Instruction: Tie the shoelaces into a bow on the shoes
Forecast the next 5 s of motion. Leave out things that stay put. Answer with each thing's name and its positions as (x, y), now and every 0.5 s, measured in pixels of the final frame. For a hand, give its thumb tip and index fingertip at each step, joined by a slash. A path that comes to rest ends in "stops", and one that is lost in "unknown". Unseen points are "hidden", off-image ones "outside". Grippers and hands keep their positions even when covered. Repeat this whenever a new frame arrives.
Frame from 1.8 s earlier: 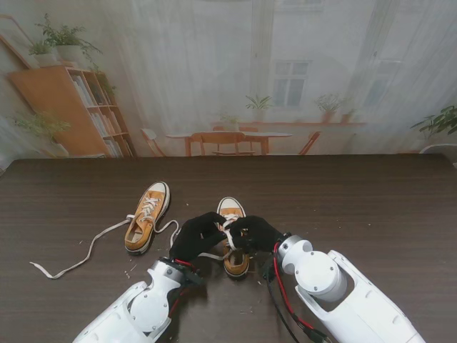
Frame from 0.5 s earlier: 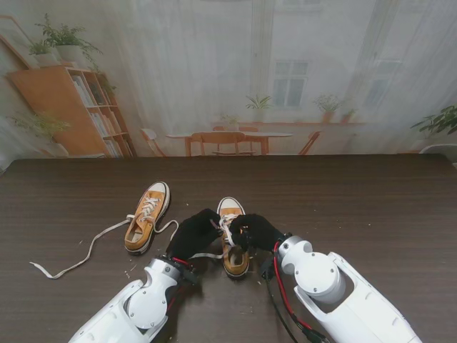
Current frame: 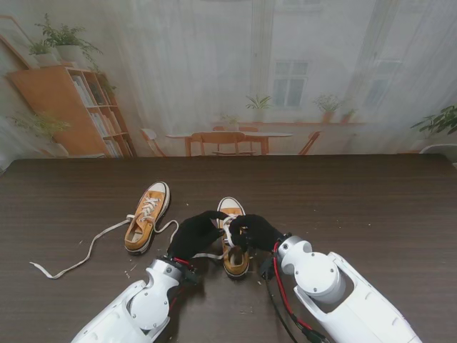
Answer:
left hand: (224, 232)/(228, 217) (226, 234)/(232, 219) (225, 233)/(229, 220) (223, 230)/(224, 220) (221, 229)/(221, 220) (218, 228)/(217, 220) (216, 228)/(218, 220) (221, 231)/(222, 219) (224, 232)/(225, 219) stops
right hand: (232, 241)/(229, 227) (231, 242)/(228, 227) (231, 243)/(227, 227) (232, 242)/(228, 227) (234, 237)/(232, 227) (238, 234)/(236, 225) (240, 233)/(239, 225) (239, 233)/(238, 225) (237, 234)/(237, 226) stops

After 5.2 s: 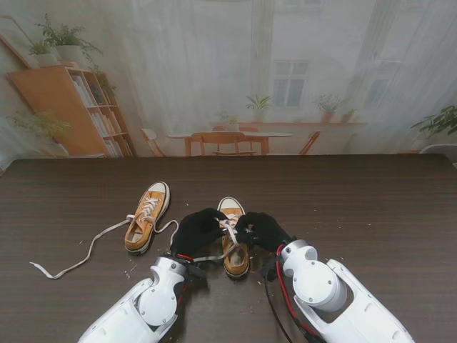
left hand: (226, 232)/(228, 219) (224, 228)/(226, 220) (221, 228)/(221, 221) (216, 230)/(216, 224) (211, 232)/(211, 226) (207, 235)/(206, 229) (215, 241)/(214, 232) (223, 246)/(222, 235) (224, 246)/(223, 235) (220, 244)/(219, 234) (218, 241)/(216, 233)
right hand: (236, 237)/(235, 228) (236, 238)/(235, 229) (238, 238)/(237, 229) (241, 235)/(242, 226) (246, 233)/(248, 225) (251, 234)/(254, 226) stops

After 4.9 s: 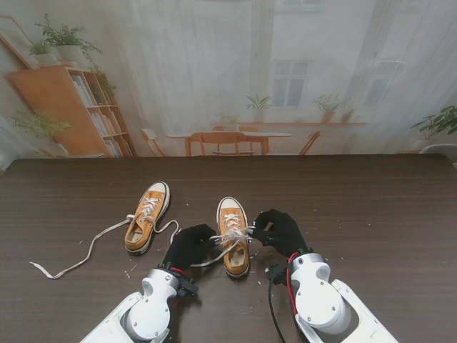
left hand: (218, 242)/(216, 233) (219, 241)/(218, 233) (224, 241)/(224, 234) (216, 237)/(215, 229) (206, 234)/(206, 226) (197, 234)/(196, 225) (190, 234)/(189, 226) (185, 232)/(183, 225) (182, 235)/(181, 222) (180, 236)/(180, 216) (175, 234)/(173, 211)
right hand: (249, 232)/(254, 225) (249, 233)/(254, 226) (250, 234)/(255, 227) (252, 235)/(257, 228) (255, 236)/(260, 230) (260, 237)/(265, 231) (267, 239)/(272, 233) (274, 242)/(279, 237) (278, 241)/(283, 236) (272, 241)/(277, 234) (257, 243)/(260, 230)

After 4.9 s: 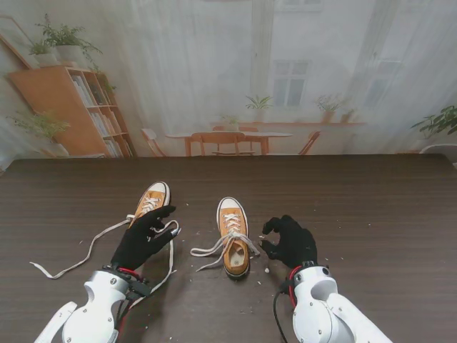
orange sneaker with white laces: (233, 237) (233, 237) (233, 237) (234, 235) (244, 216) (271, 188) (292, 182) (295, 188) stops
left hand: (178, 231)/(175, 208) (161, 250)/(160, 225) (162, 252)/(161, 228) (164, 254)/(164, 230) (166, 255)/(167, 231) (174, 255)/(175, 232) (179, 254)/(180, 232) (181, 256)/(183, 233) (183, 257)/(185, 234) (183, 257)/(186, 235) (186, 256)/(188, 237)
right hand: (261, 243)/(264, 232) (239, 243)/(236, 219) (234, 257)/(225, 226) (236, 247)/(223, 219) (245, 224)/(235, 203) (272, 195)/(264, 175) (291, 187)/(286, 167) (294, 196)/(290, 173) (294, 199)/(297, 175) (286, 220)/(292, 194) (288, 247)/(294, 224)

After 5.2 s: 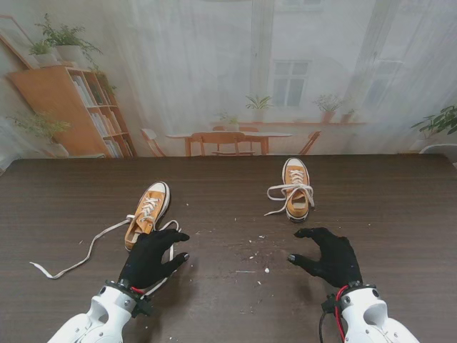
orange sneaker with white laces: (147, 218) (147, 218) (147, 218) (147, 218) (147, 218) (148, 218) (149, 218) (157, 220) (178, 225) (206, 235) (221, 239)
left hand: (188, 256)/(189, 238) (161, 230)/(167, 208) (136, 219)/(150, 195) (139, 224)/(154, 199) (141, 229)/(158, 203) (145, 231)/(165, 204) (150, 229)/(168, 205) (158, 227)/(175, 211) (179, 231)/(199, 216) (206, 243)/(229, 225) (221, 248)/(244, 230)

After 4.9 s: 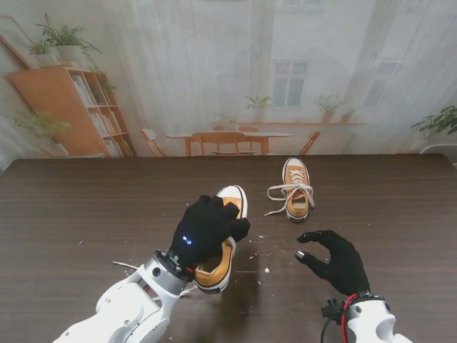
orange sneaker with white laces: (221, 240) (221, 235) (221, 231) (224, 231) (229, 231) (227, 234) stops
left hand: (221, 250)/(244, 232) (222, 241)/(242, 226) (224, 235)/(240, 222) (228, 234)/(241, 220) (233, 238)/(245, 220) (229, 243)/(241, 218) (235, 246)/(239, 221) (225, 239)/(227, 214) (184, 240)/(189, 218) (170, 241)/(175, 220) (170, 242)/(175, 220)
right hand: (296, 254)/(298, 240) (293, 254)/(294, 240) (291, 254)/(292, 241) (290, 254)/(291, 241) (292, 253)/(292, 240) (292, 253)/(292, 240) (292, 254)/(291, 241) (283, 255)/(285, 243) (267, 259)/(272, 237) (257, 249)/(259, 225) (251, 243)/(252, 230)

